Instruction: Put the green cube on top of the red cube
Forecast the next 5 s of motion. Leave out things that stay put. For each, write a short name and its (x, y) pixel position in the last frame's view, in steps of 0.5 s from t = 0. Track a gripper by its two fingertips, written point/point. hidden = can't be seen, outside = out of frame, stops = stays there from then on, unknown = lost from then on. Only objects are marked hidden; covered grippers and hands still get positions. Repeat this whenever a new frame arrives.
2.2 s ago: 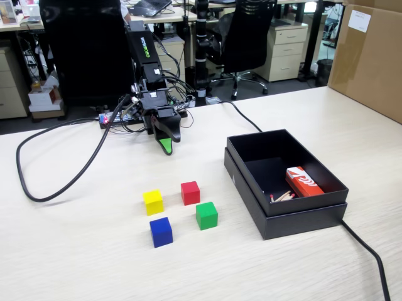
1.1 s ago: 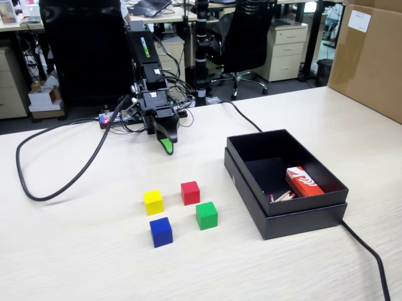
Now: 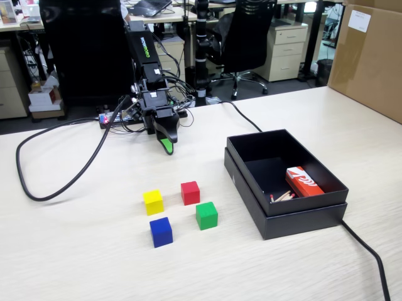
green cube: (207, 216) (207, 216) (207, 216) (207, 216) (207, 216) (207, 216) (206, 215) (204, 201) (200, 154) (187, 163) (187, 169)
black robot gripper: (170, 154)/(175, 142) (171, 151)/(174, 140) (188, 135)/(195, 121) (203, 181)/(215, 179) (208, 200)/(220, 204) (206, 209)/(217, 216) (203, 210)/(213, 221) (202, 201)/(208, 210) (199, 156)/(203, 162) (187, 164)/(190, 173) (186, 170)/(189, 179)

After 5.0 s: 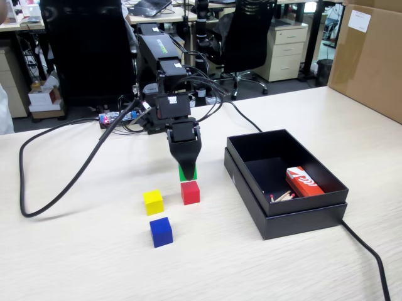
green cube: (187, 169) (188, 173) (189, 176) (190, 179) stops
black robot gripper: (186, 170)/(189, 179) (187, 173)/(190, 182) (188, 176)/(191, 185) (188, 177)/(193, 186) (185, 160)/(189, 162) (176, 144)/(180, 140) (174, 146)/(178, 139) (176, 154)/(182, 143) (175, 156)/(181, 142) (174, 155)/(179, 139) (174, 155)/(179, 139)

